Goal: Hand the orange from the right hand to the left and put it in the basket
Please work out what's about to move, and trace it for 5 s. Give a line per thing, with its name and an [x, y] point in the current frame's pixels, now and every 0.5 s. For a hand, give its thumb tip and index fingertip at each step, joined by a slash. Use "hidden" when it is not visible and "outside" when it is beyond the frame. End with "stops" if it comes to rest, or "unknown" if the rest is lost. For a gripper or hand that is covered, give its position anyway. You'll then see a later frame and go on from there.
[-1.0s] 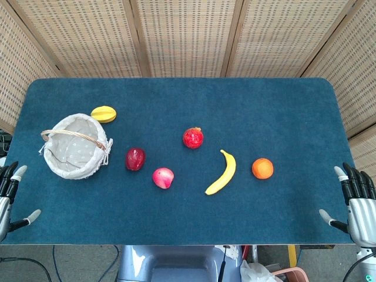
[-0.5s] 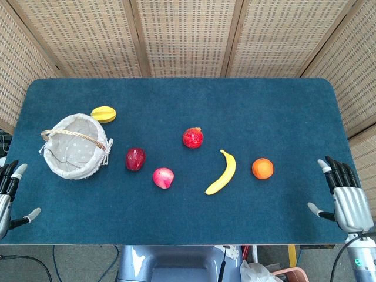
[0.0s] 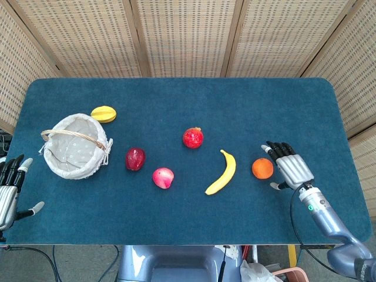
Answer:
orange: [263, 169] [263, 169] [249, 172] [206, 191] [178, 205] hidden [166, 206] [174, 203] stops
left robot hand: [43, 203]/[31, 159] [45, 201]/[34, 157] [44, 201]/[33, 157] [43, 202]/[31, 157] [42, 202]/[30, 157] [41, 201]/[29, 157] [43, 203]/[32, 158] [60, 199]/[58, 156] [117, 202]/[146, 181] [157, 212]/[184, 208] [167, 213]/[188, 211]
right robot hand: [271, 184]/[262, 146] [259, 187]/[247, 153] [247, 184]/[235, 163] [208, 202]/[188, 188] [174, 214]/[158, 206] [169, 211]/[151, 204] [175, 204]/[156, 193] [279, 183]/[265, 145] [322, 200]/[336, 159] [324, 201]/[340, 159] [328, 200]/[346, 158]

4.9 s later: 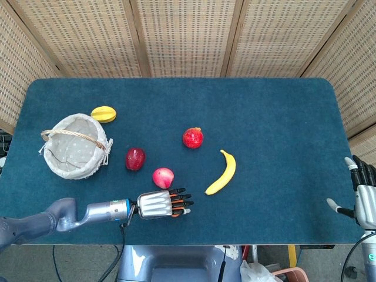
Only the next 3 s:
orange: [173, 206] hidden [120, 176] [90, 164] [69, 154] [75, 145] [79, 140]
left robot hand: [167, 214]/[190, 211] [167, 211]/[183, 210] [135, 197]/[151, 196] [88, 178]/[105, 170] [65, 169]/[81, 153] [65, 169]/[80, 148] [58, 175]/[64, 144]
right robot hand: [328, 200]/[345, 158] [328, 200]/[346, 159] [323, 202]/[341, 159] [320, 203]/[337, 160] [319, 203]/[336, 160] [320, 203]/[336, 161] [320, 206]/[336, 163]

